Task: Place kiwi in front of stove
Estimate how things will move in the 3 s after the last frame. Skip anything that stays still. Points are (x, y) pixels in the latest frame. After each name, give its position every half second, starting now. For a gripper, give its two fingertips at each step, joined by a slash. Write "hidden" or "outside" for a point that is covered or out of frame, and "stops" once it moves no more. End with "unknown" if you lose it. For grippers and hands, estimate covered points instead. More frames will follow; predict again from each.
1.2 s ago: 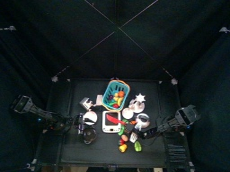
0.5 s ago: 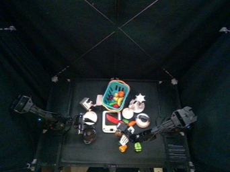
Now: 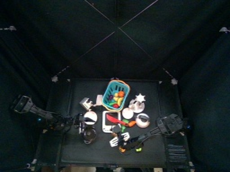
robot's right gripper: (111, 139)/(118, 136) (110, 142)/(117, 141) (109, 140)/(116, 139) (109, 139)/(116, 138) (108, 140)/(116, 139) stops

